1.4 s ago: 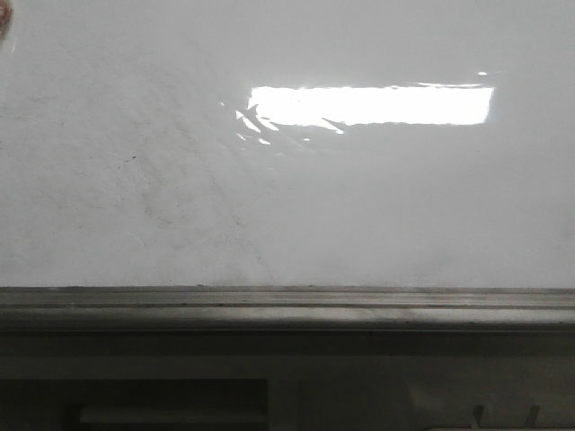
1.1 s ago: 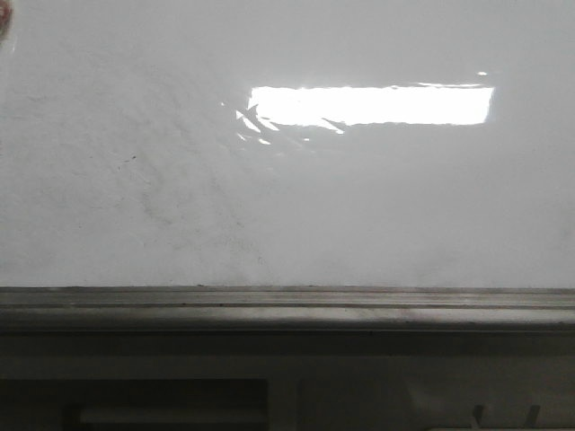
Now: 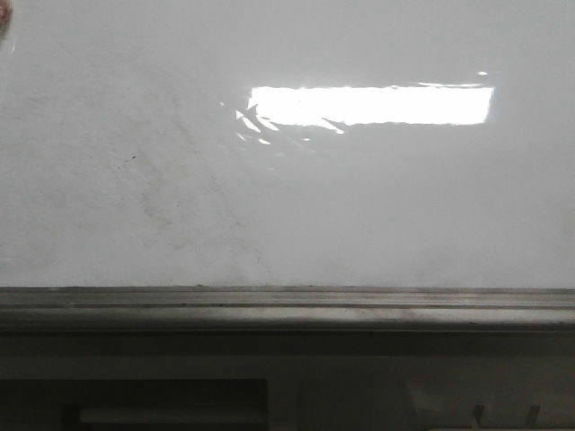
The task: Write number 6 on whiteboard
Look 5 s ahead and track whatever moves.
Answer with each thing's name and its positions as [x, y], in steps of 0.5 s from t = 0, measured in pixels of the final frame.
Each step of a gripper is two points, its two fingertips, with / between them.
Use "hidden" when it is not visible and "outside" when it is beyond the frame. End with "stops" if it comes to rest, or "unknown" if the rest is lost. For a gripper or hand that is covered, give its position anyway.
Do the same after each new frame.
black whiteboard marker with taped red magnet: [3, 16] [3, 16] [3, 16] [3, 16] [3, 16] hidden [43, 0] [134, 31] [294, 33] [369, 13] [398, 8]
left gripper: outside outside outside outside outside outside [18, 31]/[0, 13] [112, 98]/[89, 75] [279, 117]/[253, 91] [358, 90]/[332, 65] [367, 81]/[341, 56]

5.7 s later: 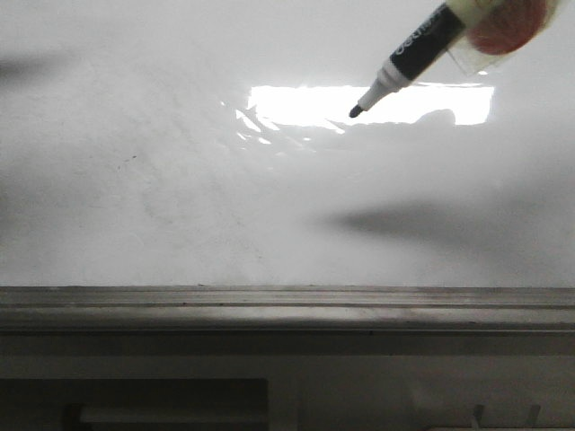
black whiteboard marker with taped red magnet: [473, 11] [491, 2] [458, 0] [465, 85] [451, 34] [447, 47] [429, 5] [414, 0] [409, 0] [369, 0] [172, 0]
left gripper: outside outside outside outside outside outside outside [385, 10]/[354, 34] [397, 52]/[362, 43] [396, 61]/[370, 41] outside

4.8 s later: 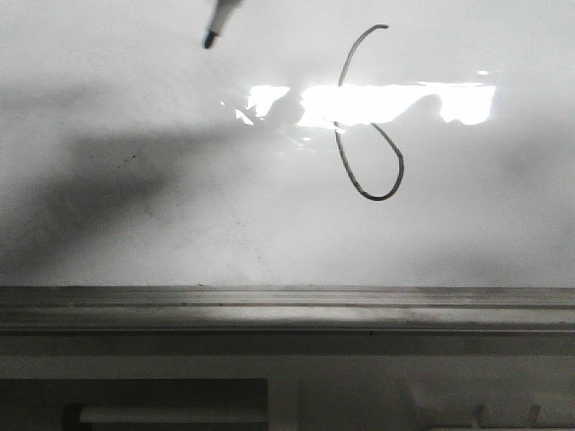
black whiteboard marker with taped red magnet: [256, 0] [47, 0] [77, 59] stops
left gripper: outside [66, 43]/[47, 59] [94, 115]/[72, 122] [107, 104]/[74, 114] [119, 62]/[50, 82] outside outside outside outside outside outside

